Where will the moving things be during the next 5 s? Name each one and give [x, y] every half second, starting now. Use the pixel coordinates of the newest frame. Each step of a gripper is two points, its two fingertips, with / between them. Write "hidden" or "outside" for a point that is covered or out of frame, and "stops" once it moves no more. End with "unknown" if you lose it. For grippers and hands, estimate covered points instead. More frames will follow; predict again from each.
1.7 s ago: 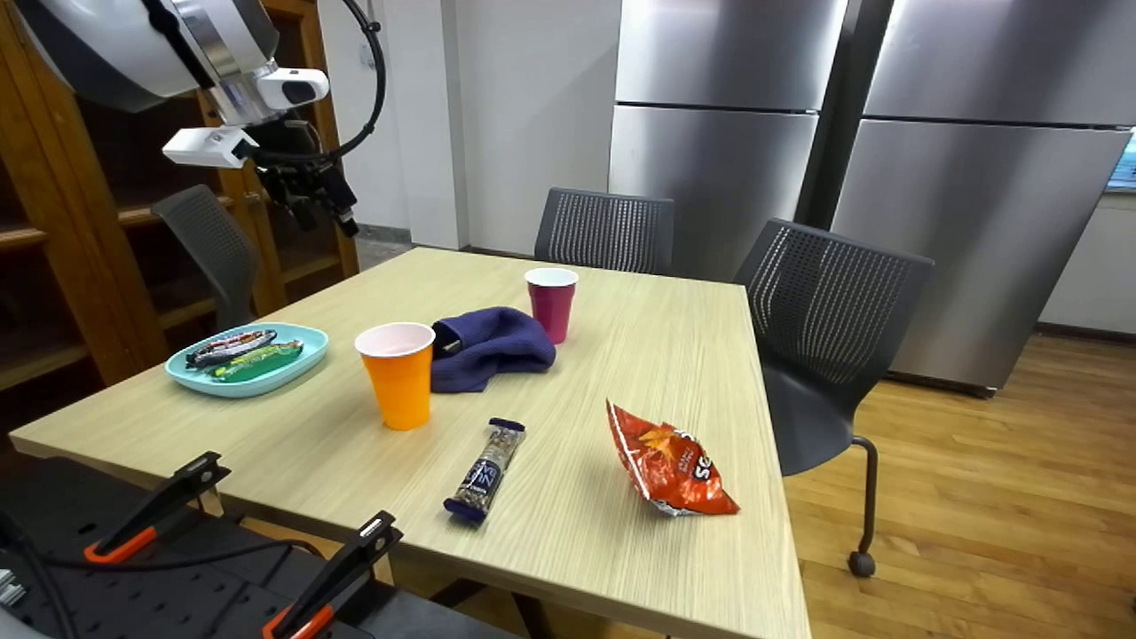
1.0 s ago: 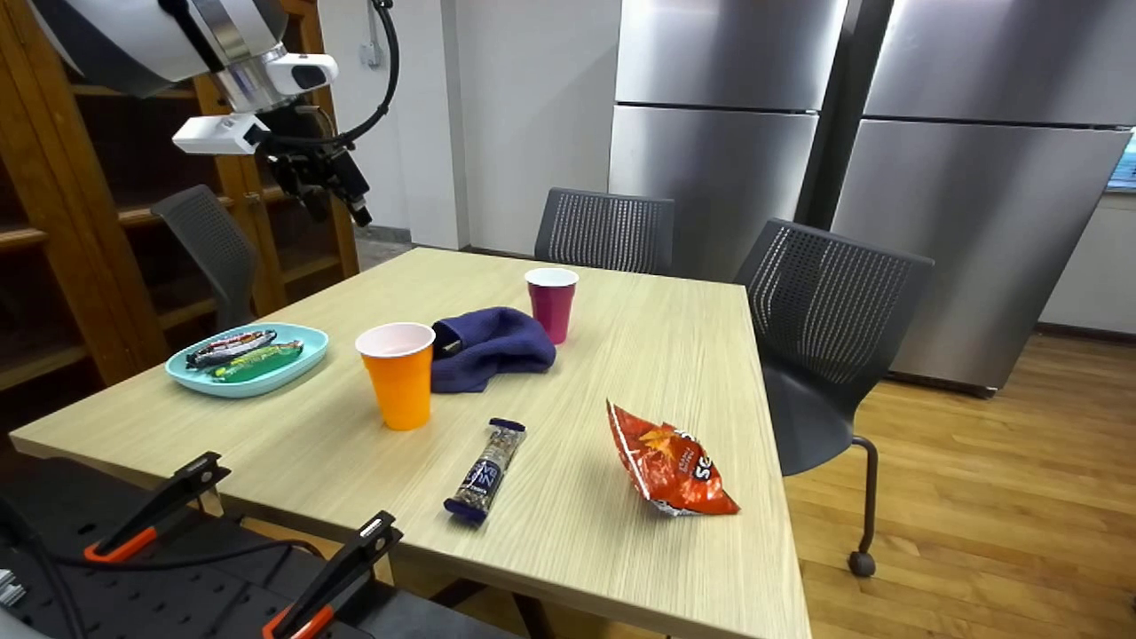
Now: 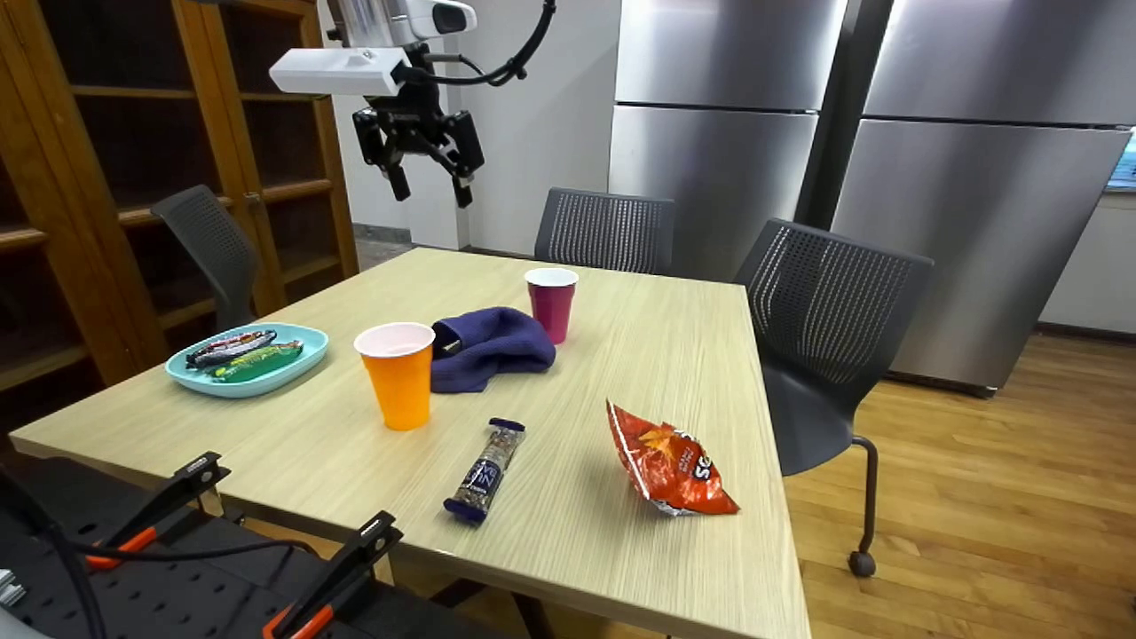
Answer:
nut bar in a blue and clear wrapper: [485, 470] [485, 470] [485, 470] [485, 470] [485, 470] [485, 470] [485, 470] [485, 471] [489, 465] [506, 428] [526, 342]
gripper: [466, 203]/[406, 199] [503, 239]/[441, 229] [522, 293]/[458, 281] [522, 354]/[458, 339] [532, 396]/[466, 382] [536, 435]/[469, 419] [534, 457]/[468, 444] [529, 470]/[466, 458] [509, 470]/[482, 465] [523, 430]/[510, 427] [540, 347]/[528, 344]

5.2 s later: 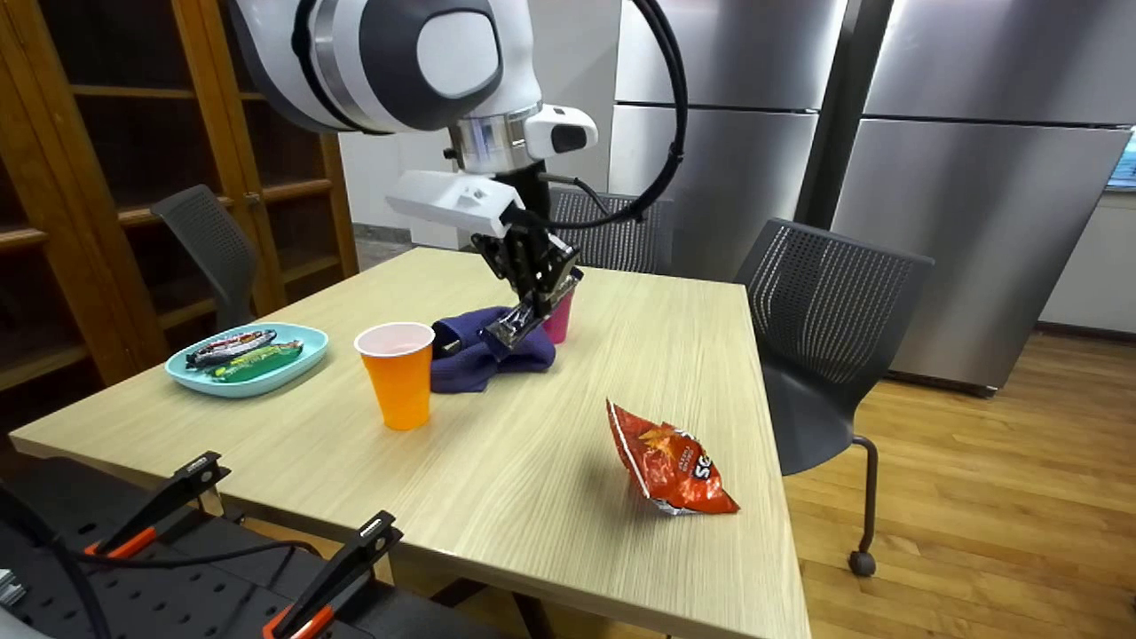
nut bar in a blue and clear wrapper: [534, 307] [489, 260] [428, 231] [361, 224] [321, 248] [281, 273] [259, 298] [263, 324] [266, 350] [277, 353] [275, 355]
gripper: [543, 315]/[531, 311] [507, 261]/[494, 259] [444, 231]/[431, 229] [373, 223]/[360, 223] [309, 237]/[295, 236] [277, 266]/[263, 264] [272, 299]/[260, 297] [277, 326]/[265, 324] [279, 351]/[268, 349] [290, 356]/[279, 354] [287, 360]/[277, 358]

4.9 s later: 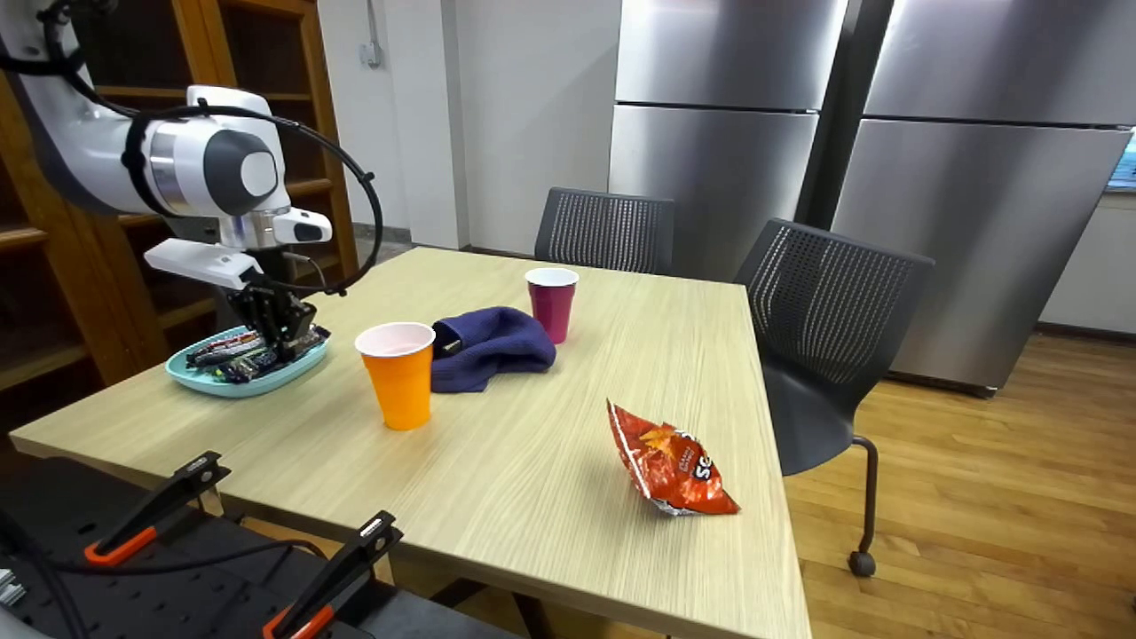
gripper: [288, 360]/[278, 358] [285, 359]/[274, 356] [296, 354]/[259, 346] [297, 315]/[246, 304] [342, 282]/[300, 270] [344, 280]/[302, 267] [368, 281]/[328, 269] [419, 288]/[383, 276] [437, 300]/[407, 287] [440, 313]/[416, 299] [449, 327]/[428, 312]

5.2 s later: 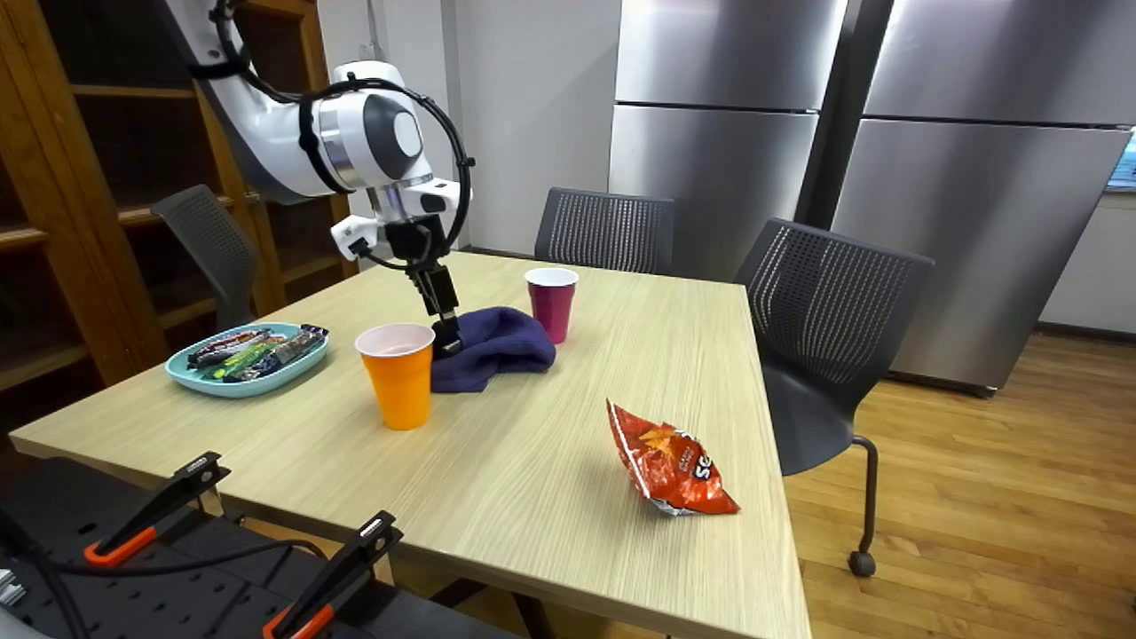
navy blue cloth: [486, 348] [486, 348] [486, 346] [480, 344] [474, 341] [468, 339] [452, 335] [437, 331] [425, 326] [411, 322] [389, 319]
gripper: [454, 331]/[434, 316] [454, 337]/[437, 322] [450, 337]/[444, 332] [442, 330]/[442, 329] [428, 322]/[427, 322] [416, 316]/[415, 315] [400, 311]/[399, 310] [383, 302]/[383, 301] [369, 294]/[368, 294] [355, 292]/[354, 291] [328, 291]/[327, 290]

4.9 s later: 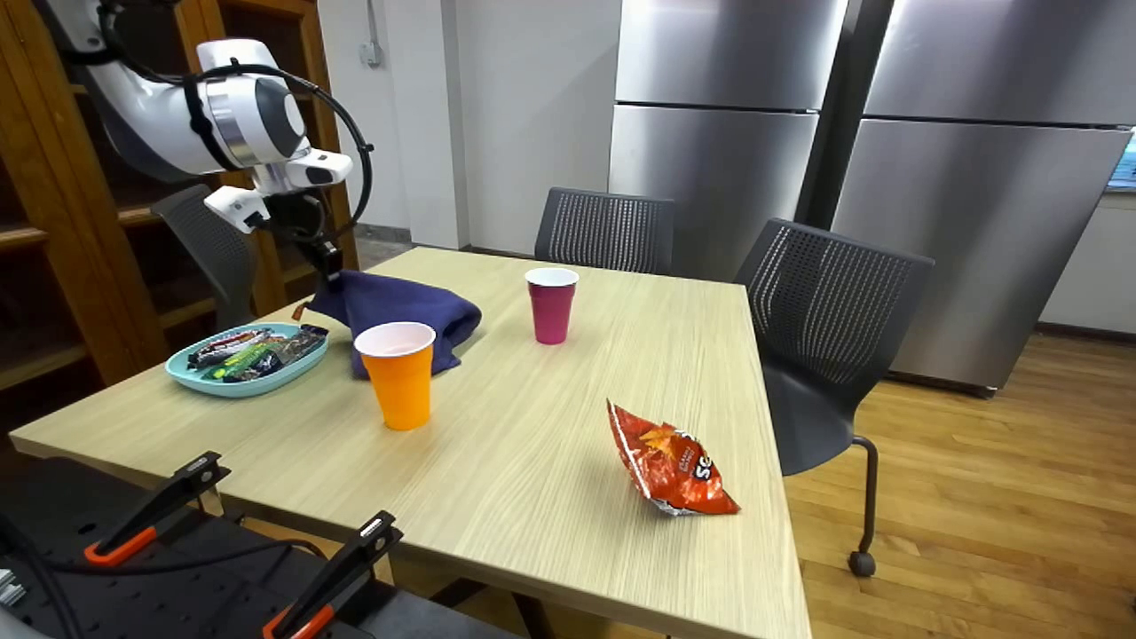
navy blue cloth: [398, 319] [367, 317] [351, 313] [344, 308] [334, 303] [327, 301] [321, 295] [310, 294] [298, 293] [285, 293] [272, 294]
gripper: [337, 291]/[336, 290] [305, 290]/[304, 290] [286, 286]/[285, 286] [284, 276]/[283, 275] [270, 267]/[269, 267] [261, 264]/[259, 264] [255, 252]/[254, 252] [235, 249]/[233, 249] [212, 251]/[210, 251] [193, 256]/[191, 256] [174, 262]/[172, 262]

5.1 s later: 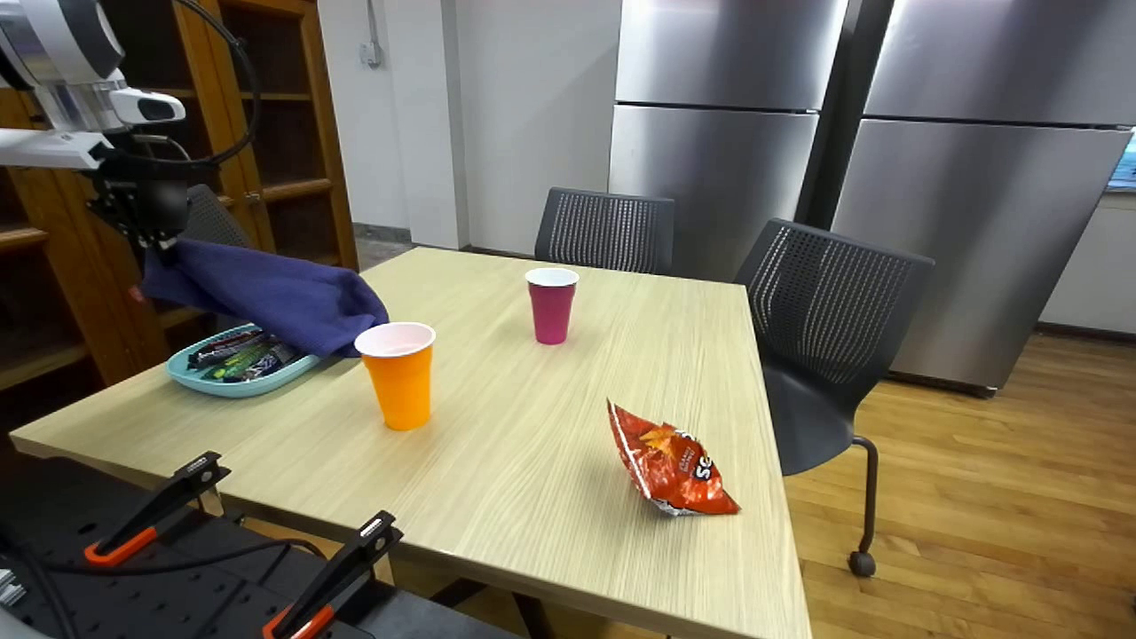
navy blue cloth: [270, 295] [258, 295] [249, 300] [241, 310] [234, 321] [233, 332] [234, 341] [234, 348] [234, 348] [235, 343] [237, 335]
gripper: [172, 262]/[170, 262] [156, 263]/[154, 263] [143, 269]/[141, 269] [135, 304]/[132, 304] [119, 299]/[117, 299] [126, 322]/[123, 322] [119, 353]/[116, 353] [127, 354]/[124, 355] [133, 352]/[130, 352] [140, 346]/[138, 346] [146, 334]/[144, 334]

